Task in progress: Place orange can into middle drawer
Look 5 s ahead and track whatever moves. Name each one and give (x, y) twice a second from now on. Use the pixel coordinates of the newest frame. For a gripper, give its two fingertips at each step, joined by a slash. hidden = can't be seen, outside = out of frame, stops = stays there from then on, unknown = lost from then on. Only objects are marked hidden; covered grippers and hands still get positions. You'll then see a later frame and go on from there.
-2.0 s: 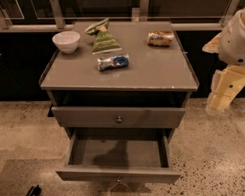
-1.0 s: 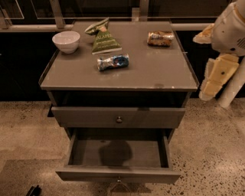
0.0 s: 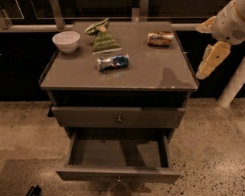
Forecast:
orange can: (160, 39) (160, 39) (160, 39) (160, 39) (160, 39) (160, 39) (162, 41) (163, 45) (165, 49) (165, 49) (164, 50)
robot gripper: (199, 77)/(196, 29) (199, 74)/(201, 27) (199, 64)/(208, 17) (194, 59)/(202, 16) (183, 56)/(192, 18) (178, 57)/(187, 19) (170, 58)/(178, 21) (163, 58)/(171, 22) (163, 58)/(170, 22) (162, 63)/(167, 29) (160, 61)/(163, 37)

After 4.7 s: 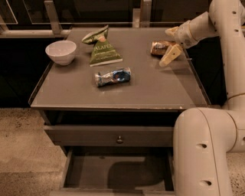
orange can: (165, 49) (163, 51) (162, 51) (163, 51) (160, 52) (167, 49) (177, 40) (184, 33) (185, 37) (185, 41) (186, 53)
robot gripper: (161, 65)/(166, 31) (159, 60)/(161, 40) (158, 57)/(160, 42) (158, 56)/(160, 42) (156, 57)/(158, 43) (163, 54)/(164, 40) (172, 46)/(175, 29) (178, 40)/(184, 20) (179, 43)/(185, 24) (179, 47)/(187, 28) (179, 59)/(188, 40)

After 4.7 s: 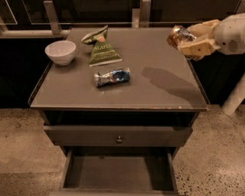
orange can: (186, 42) (186, 59) (185, 75) (184, 90) (180, 105) (179, 131) (174, 148) (169, 158) (166, 163) (162, 167) (157, 168)
robot gripper: (179, 49)/(187, 29) (178, 64)/(188, 45) (178, 79)/(188, 62) (176, 95)/(187, 77) (172, 109)/(184, 91) (170, 135)/(182, 118) (166, 151)/(177, 135) (162, 160)/(173, 146) (160, 165)/(170, 153) (158, 168)/(167, 158) (153, 168)/(162, 161)

